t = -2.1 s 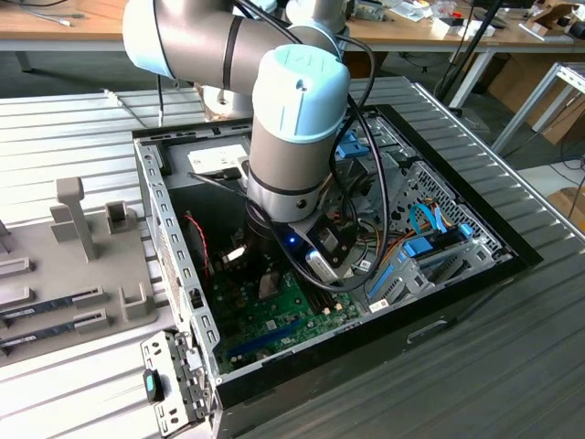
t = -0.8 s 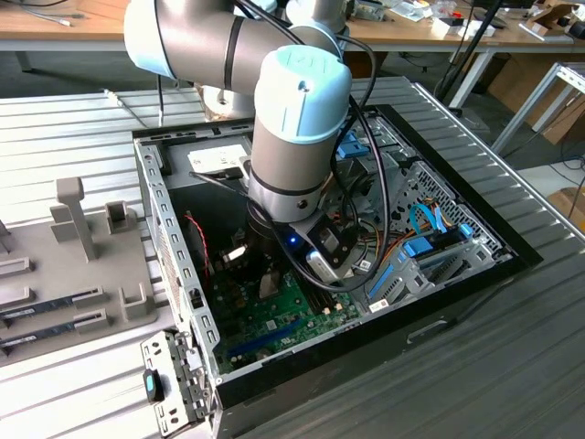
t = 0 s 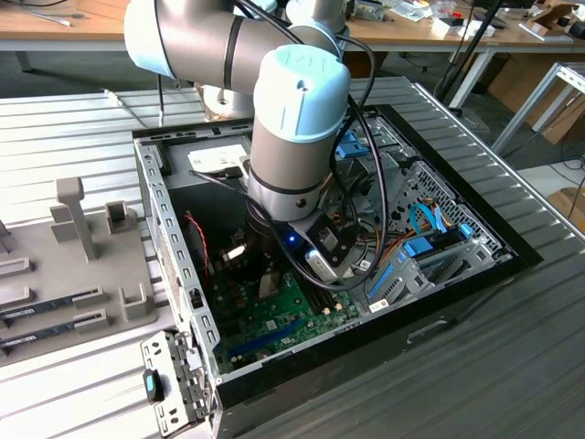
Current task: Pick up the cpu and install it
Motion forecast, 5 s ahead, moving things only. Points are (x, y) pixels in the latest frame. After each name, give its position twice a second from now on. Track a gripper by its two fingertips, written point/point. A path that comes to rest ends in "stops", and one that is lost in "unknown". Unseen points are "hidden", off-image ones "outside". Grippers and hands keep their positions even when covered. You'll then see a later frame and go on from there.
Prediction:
gripper: (275, 282)/(256, 288) (274, 282)/(256, 287) (274, 283)/(255, 289) (274, 283)/(255, 289) (278, 281)/(251, 289) (278, 279)/(252, 288) (282, 275)/(255, 283) (287, 271)/(274, 274) (289, 265)/(289, 265) (289, 265)/(289, 265) (286, 257)/(285, 257)

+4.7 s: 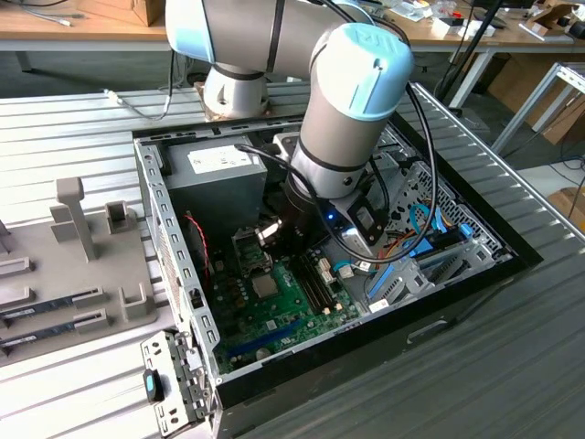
gripper: (288, 263)/(288, 263) (286, 253)/(285, 253) (286, 246)/(286, 246) (285, 246)/(284, 247) (284, 247)/(284, 247) (284, 246)/(283, 246) (282, 244)/(282, 244) (282, 240)/(281, 240) (280, 236)/(280, 237) (277, 233)/(277, 233) (275, 233)/(275, 233)

